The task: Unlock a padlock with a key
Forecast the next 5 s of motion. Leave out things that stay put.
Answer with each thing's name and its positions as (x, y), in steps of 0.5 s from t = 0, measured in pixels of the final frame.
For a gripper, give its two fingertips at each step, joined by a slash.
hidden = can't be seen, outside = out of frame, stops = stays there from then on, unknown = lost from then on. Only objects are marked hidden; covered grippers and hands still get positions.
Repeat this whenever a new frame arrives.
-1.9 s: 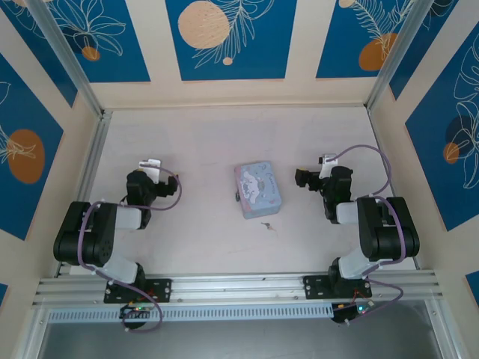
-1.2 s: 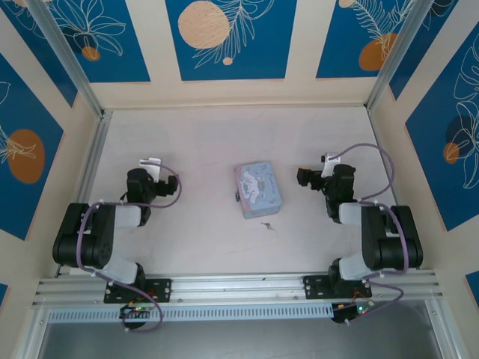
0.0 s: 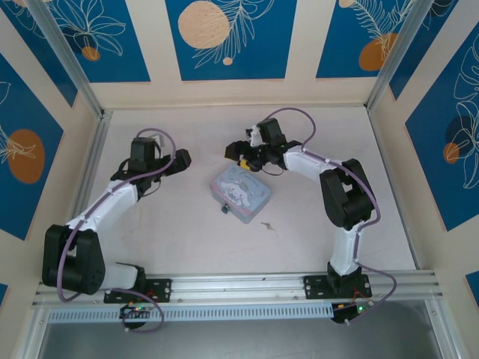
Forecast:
light blue cartoon tin box: (240, 193) (238, 193) (237, 192) (236, 192) (239, 193) (237, 193) (231, 188) stops
robot's left gripper: (161, 161)/(184, 154) (186, 158)/(209, 152) (212, 162)/(234, 159) (213, 174)/(234, 172) (205, 177)/(227, 174) (203, 178)/(226, 174) (203, 185)/(226, 181) (204, 187)/(225, 181) (187, 192)/(210, 184) stops
robot's right gripper: (227, 154)/(240, 162) (250, 174)/(266, 181) (253, 190)/(270, 199) (250, 164)/(265, 176) (256, 161)/(269, 174) (255, 181)/(270, 193) (246, 168)/(260, 180) (268, 195)/(283, 203) (267, 215)/(278, 216) (265, 223)/(276, 222) (266, 224)/(276, 222)

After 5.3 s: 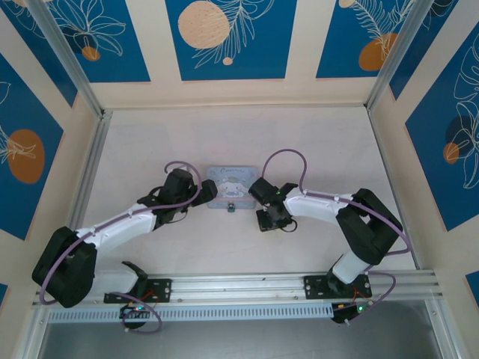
small metal keys on a ring: (269, 226) (268, 227) hidden hidden hidden hidden hidden (247, 186) (246, 185) (242, 181) (239, 176)
robot's left gripper: (188, 192)/(211, 184) (190, 189)/(212, 181) (199, 185)/(220, 176) (215, 181)/(233, 170) (218, 170)/(237, 163) (226, 171)/(241, 164) (235, 174)/(245, 167) (243, 176)/(250, 172) (248, 174)/(249, 174) (244, 169)/(244, 169) (234, 157)/(234, 157)
robot's right gripper: (268, 224)/(276, 223) (269, 221)/(270, 221) (265, 209)/(265, 209) (258, 199)/(258, 199) (259, 183)/(259, 183) (255, 181)/(255, 181) (250, 183)/(250, 183) (249, 182)/(249, 182) (249, 182)/(249, 182) (258, 177)/(262, 180) (254, 168)/(257, 173)

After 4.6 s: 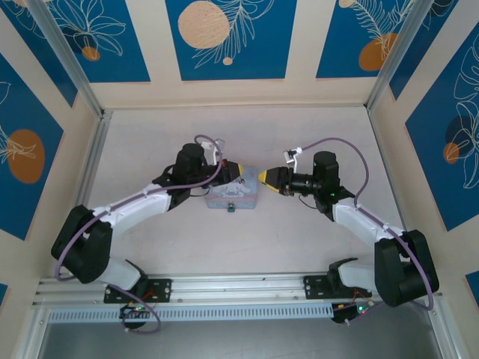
robot's left gripper: (242, 166)/(242, 166) (233, 155)/(233, 155) (233, 153)/(233, 153) (234, 154)/(234, 154) (235, 155)/(235, 155) (235, 155)/(235, 155) (223, 156)/(238, 150) (226, 172)/(240, 163) (232, 182)/(241, 175) (238, 180)/(240, 179) (239, 180)/(239, 180)
robot's right gripper: (260, 174)/(264, 179) (252, 166)/(254, 171) (242, 161)/(243, 164) (237, 164)/(238, 165) (237, 167)/(237, 169) (237, 169)/(237, 169) (246, 172)/(246, 172) (246, 186)/(246, 186) (243, 186)/(243, 186) (244, 187)/(244, 187) (244, 185)/(253, 182)

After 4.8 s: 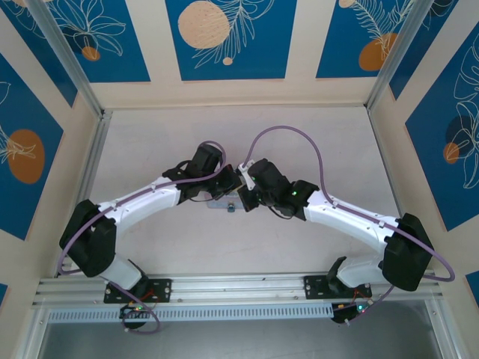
robot's left gripper: (240, 181)/(240, 181) (235, 170)/(235, 170) (229, 158)/(229, 158) (228, 149)/(228, 149) (228, 147)/(228, 147) (227, 146)/(227, 146) (227, 146)/(227, 146) (225, 148)/(225, 148) stops
robot's right gripper: (244, 188)/(244, 188) (262, 168)/(275, 170) (251, 157)/(255, 163) (240, 152)/(241, 158) (235, 153)/(235, 157) stops

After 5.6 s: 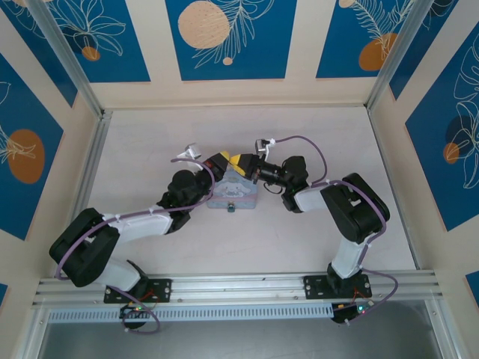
light blue cartoon tin box: (231, 188) (231, 188) (231, 188) (231, 188) (231, 188) (231, 188) (231, 188) (233, 186) (237, 182) (240, 179) (243, 177)
small metal keys on a ring: (231, 164) (231, 164) (231, 164) (231, 164) (237, 169) (244, 175) (250, 182) (250, 186) (250, 185) (253, 183) (256, 181)
robot's left gripper: (223, 150)/(223, 150) (224, 150)/(224, 150) (224, 151)/(224, 151) (224, 151)/(224, 151) (218, 157)/(227, 150) (199, 170)/(219, 163) (210, 210)/(233, 213) (219, 207)/(239, 214) (226, 201)/(245, 208) (238, 197)/(257, 202) (245, 194)/(260, 193)
robot's right gripper: (231, 156)/(231, 157) (230, 157)/(230, 158) (231, 157)/(230, 159) (232, 157)/(232, 157) (234, 159)/(234, 159) (250, 169)/(250, 169) (255, 179)/(255, 179) (253, 184)/(253, 184) (252, 182)/(252, 182) (257, 179)/(257, 179) (262, 177)/(262, 177)

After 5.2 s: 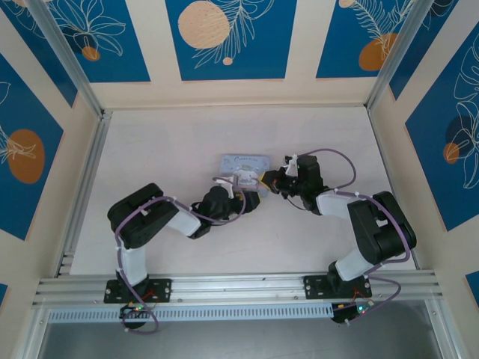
small padlock: hidden hidden hidden hidden hidden hidden hidden hidden (250, 193) (245, 191) (239, 188)
small metal keys on a ring: (257, 180) (260, 179) (262, 179) (262, 178) (263, 178) (263, 178) (263, 179) (266, 184) (268, 189) (262, 198) (255, 206)
robot's left gripper: (246, 194)/(259, 192) (246, 194)/(261, 192) (242, 194)/(260, 194) (245, 193)/(260, 193) (249, 191)/(259, 189) (250, 194)/(259, 191) (248, 193)/(254, 190) (250, 192)/(251, 191) (251, 193)/(251, 193) (245, 191)/(246, 191) (239, 188)/(239, 187)
robot's right gripper: (262, 177)/(262, 177) (266, 175)/(266, 175) (267, 174)/(267, 174) (267, 174)/(267, 174) (268, 173)/(268, 173) (268, 173)/(268, 173) (267, 173)/(267, 173) (267, 173)/(267, 173) (274, 186)/(274, 186) (269, 203)/(269, 203) (260, 201)/(260, 201)

